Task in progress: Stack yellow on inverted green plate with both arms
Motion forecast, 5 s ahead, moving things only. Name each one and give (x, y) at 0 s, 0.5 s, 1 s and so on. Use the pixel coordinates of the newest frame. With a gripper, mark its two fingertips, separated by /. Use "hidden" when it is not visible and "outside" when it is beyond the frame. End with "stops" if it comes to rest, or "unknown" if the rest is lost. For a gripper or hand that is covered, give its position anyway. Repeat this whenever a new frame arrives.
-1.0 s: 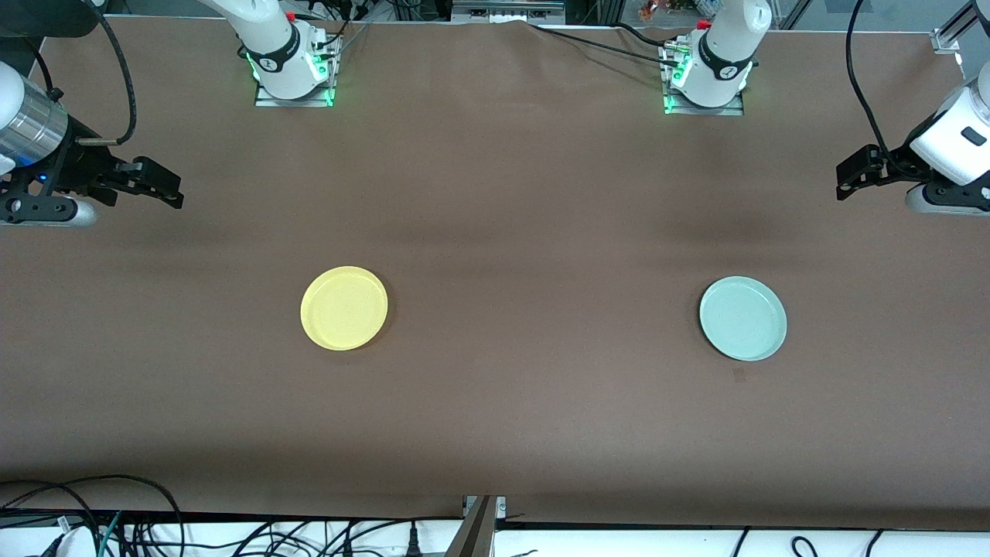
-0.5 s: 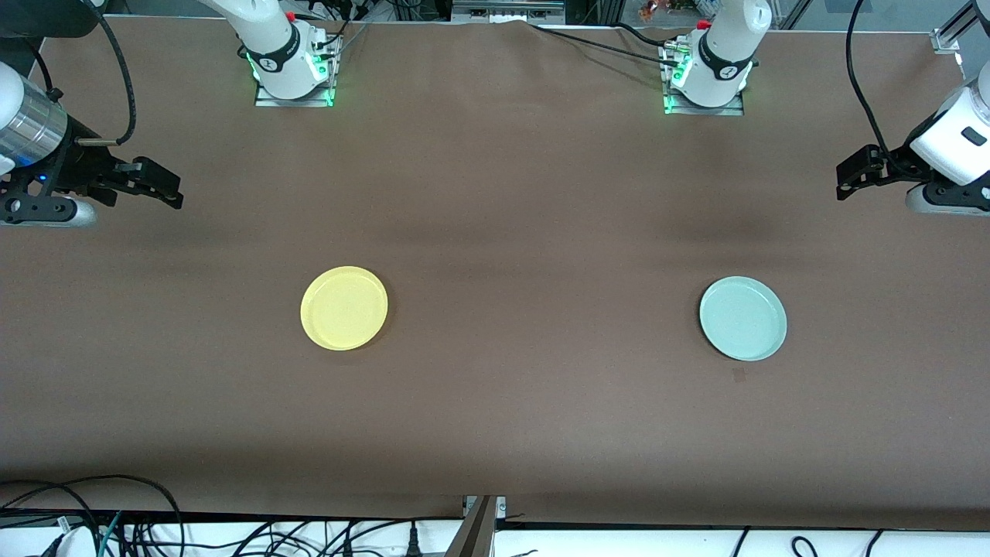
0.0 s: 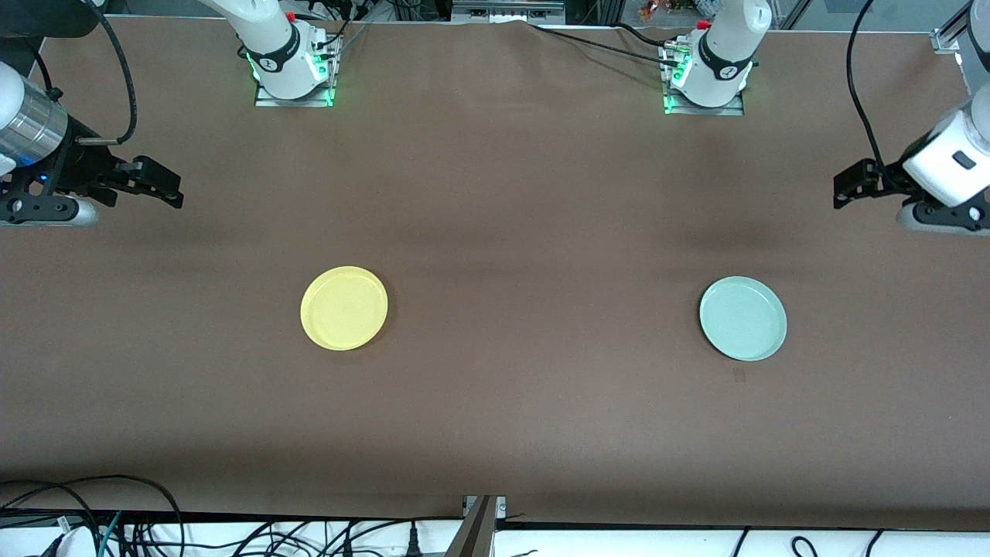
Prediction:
pale green plate: (742, 319) (742, 319) (742, 319) (742, 319) (742, 318) (742, 317) (731, 349) (720, 335) (668, 301) (627, 284) (605, 278)
robot's left gripper: (837, 204)/(901, 210) (829, 275)/(884, 291) (788, 311)/(831, 331) (768, 322)/(800, 344) (773, 332)/(784, 340) (778, 343)/(779, 344) (775, 378)/(776, 379) (739, 360)/(740, 361) (666, 303)/(666, 304) (620, 274)/(620, 274) (577, 249)/(588, 253)
robot's right gripper: (117, 202)/(177, 203) (117, 208)/(178, 204) (137, 203)/(195, 198) (198, 246)/(248, 241) (254, 289)/(297, 285) (276, 300)/(314, 299) (283, 306)/(316, 303) (291, 309)/(310, 306) (300, 309)/(302, 308) (292, 312)/(293, 312) (286, 314)/(287, 314)

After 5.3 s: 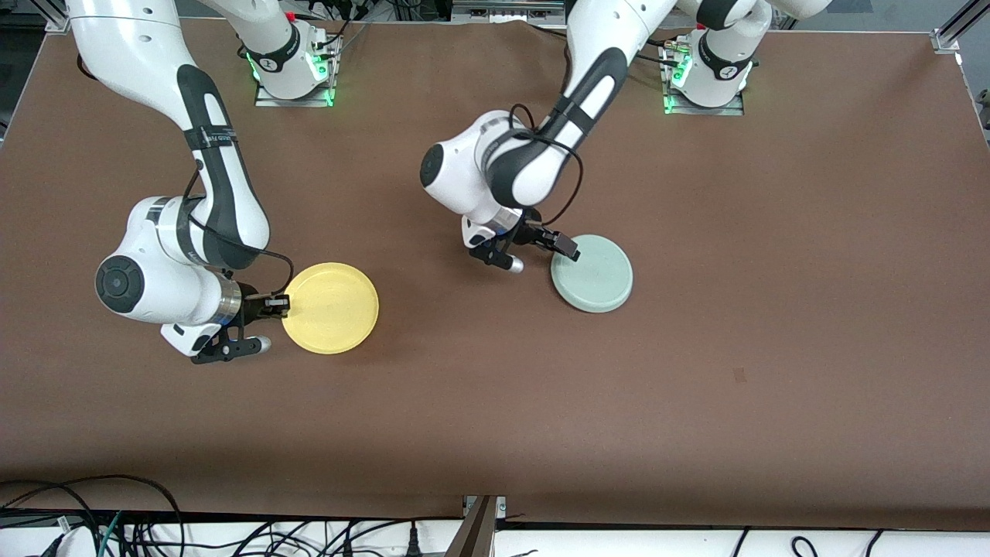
yellow plate: (329, 308) (336, 306) (374, 302) (484, 271) (580, 240) (589, 250) (596, 261) stops
robot's left gripper: (546, 246)/(575, 255) (586, 290)/(632, 298) (716, 312)/(774, 312) (828, 249)/(892, 247) (828, 220)/(890, 218) (834, 214)/(895, 211) (828, 212)/(889, 210) stops
robot's right gripper: (282, 314)/(282, 314) (289, 312)/(290, 312) (325, 302)/(326, 302) (429, 275)/(430, 275) (542, 224)/(542, 225) (551, 232)/(552, 232) (558, 245)/(559, 246) (563, 249)/(564, 250) (556, 248)/(573, 255) (508, 252)/(544, 271) (385, 249)/(430, 266)

